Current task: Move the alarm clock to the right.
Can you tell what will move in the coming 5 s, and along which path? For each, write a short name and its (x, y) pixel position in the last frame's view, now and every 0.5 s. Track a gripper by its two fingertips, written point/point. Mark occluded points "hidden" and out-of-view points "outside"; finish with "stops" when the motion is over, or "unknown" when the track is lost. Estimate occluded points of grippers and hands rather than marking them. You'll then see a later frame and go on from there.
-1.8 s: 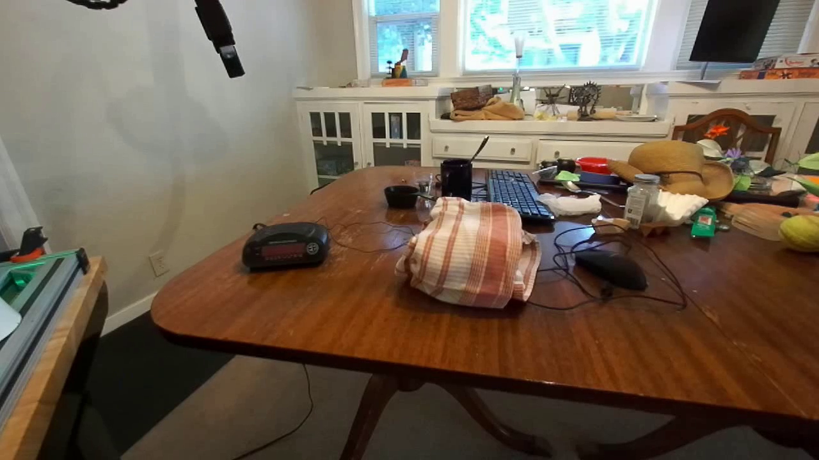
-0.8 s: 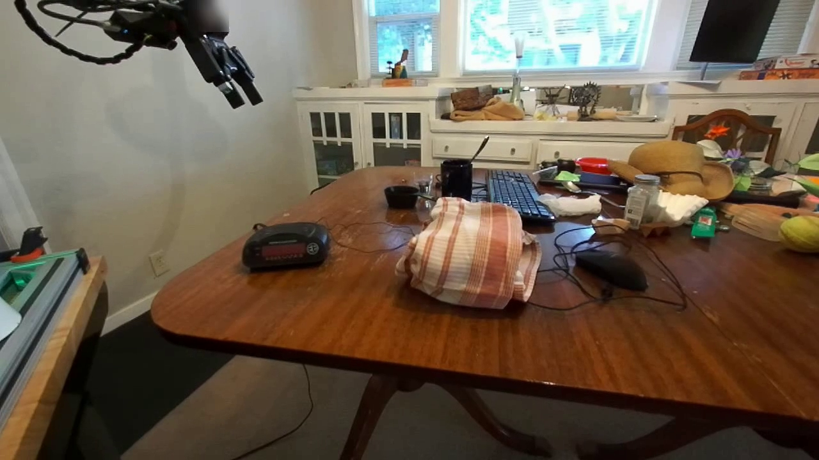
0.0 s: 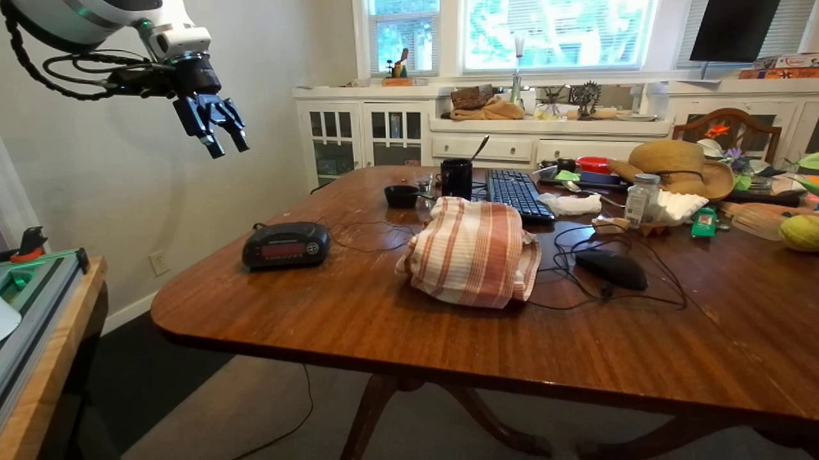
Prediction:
gripper: (222, 157)/(245, 151) (217, 164)/(244, 157) (208, 185)/(238, 175) (205, 200)/(234, 189) (200, 210)/(229, 199) (200, 212)/(229, 200) (222, 213)/(251, 200) (234, 220)/(264, 205) (242, 233)/(268, 217) (259, 238)/(279, 223) (276, 230)/(283, 225)

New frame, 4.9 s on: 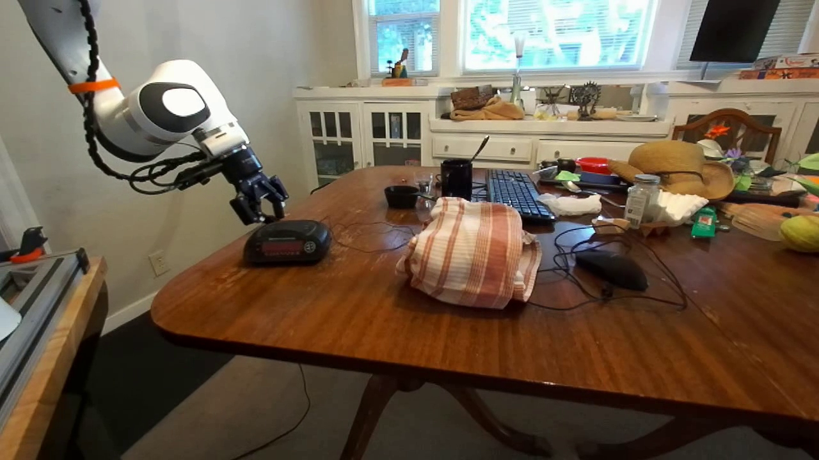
black alarm clock: (288, 243) (288, 240) (289, 240) (292, 237) (298, 233) (305, 228) (313, 225) (350, 216) (382, 206) (399, 200) (410, 200)
gripper: (275, 232)/(283, 225) (281, 226)/(282, 225) (285, 223)/(285, 223) (288, 216)/(288, 216) (305, 195)/(305, 195) (320, 172)/(320, 172) (341, 159)/(341, 159) (354, 144)/(354, 144) (369, 135)/(369, 135) (386, 124)/(386, 124) (407, 113)/(407, 113)

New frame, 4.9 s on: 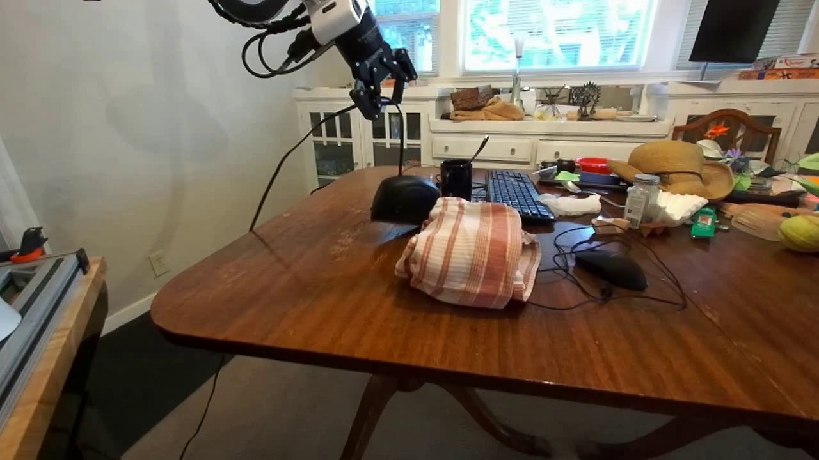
black alarm clock: (406, 201) (422, 195) (456, 161) (489, 136) (522, 122) (544, 117) (495, 142) (470, 180) (471, 203) (464, 203) (458, 203)
gripper: (401, 116)/(401, 116) (427, 98)/(427, 98) (464, 52)/(464, 52) (505, 1)/(505, 1) outside outside (509, 9)/(509, 9) (483, 55)/(483, 55) (464, 91)/(464, 91) (437, 118)/(437, 118) (415, 129)/(415, 129)

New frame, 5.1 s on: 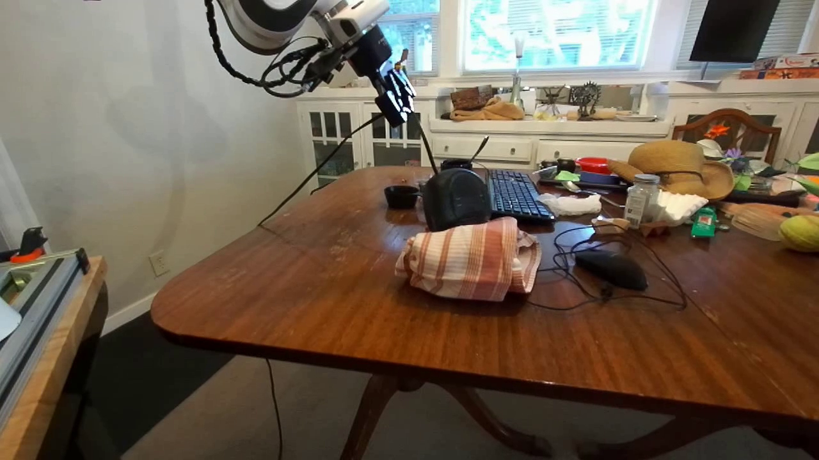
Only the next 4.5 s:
black alarm clock: (457, 203) (449, 205) (444, 207) (439, 209) (435, 210) (431, 214) (427, 221) (407, 230) (399, 231) (399, 231)
gripper: (414, 131)/(414, 131) (402, 157)/(402, 157) (382, 182)/(382, 182) (376, 192)/(376, 192) (368, 206)/(368, 206) (358, 226)/(358, 226) (352, 235)/(354, 233) (347, 241)/(362, 227) (338, 225)/(356, 206) (331, 190)/(345, 172)

